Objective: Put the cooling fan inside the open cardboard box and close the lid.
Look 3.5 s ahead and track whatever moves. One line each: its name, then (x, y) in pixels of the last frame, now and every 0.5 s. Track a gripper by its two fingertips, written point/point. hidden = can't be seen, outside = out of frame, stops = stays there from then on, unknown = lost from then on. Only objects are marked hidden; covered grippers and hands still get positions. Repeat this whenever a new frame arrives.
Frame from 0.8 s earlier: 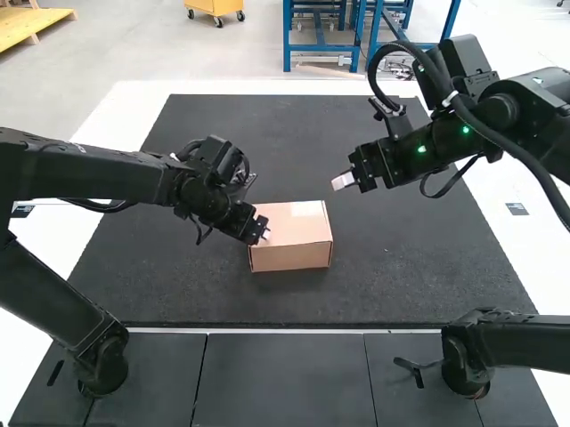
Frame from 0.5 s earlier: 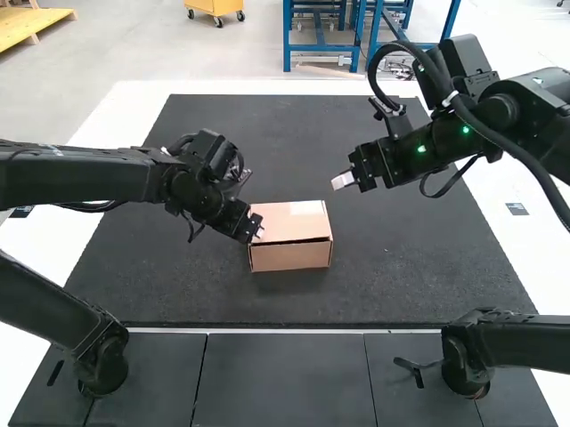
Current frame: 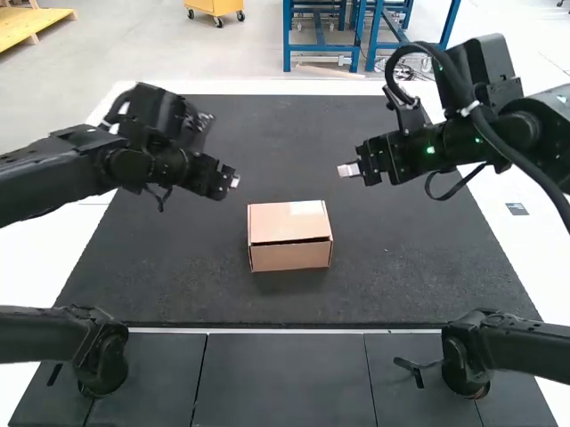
left gripper: (239, 180)/(207, 149) (195, 128)/(142, 119) (153, 130)/(92, 127) (128, 146)/(58, 134) (147, 149)/(94, 149) (153, 167)/(120, 168) (160, 186)/(146, 187) (164, 197)/(161, 198)
right gripper: (338, 173)/(338, 167) (360, 153)/(360, 148) (375, 163)/(394, 163) (385, 177)/(429, 173) (390, 183)/(434, 175) (406, 188)/(434, 183) (421, 192)/(434, 191) (431, 195)/(434, 196)

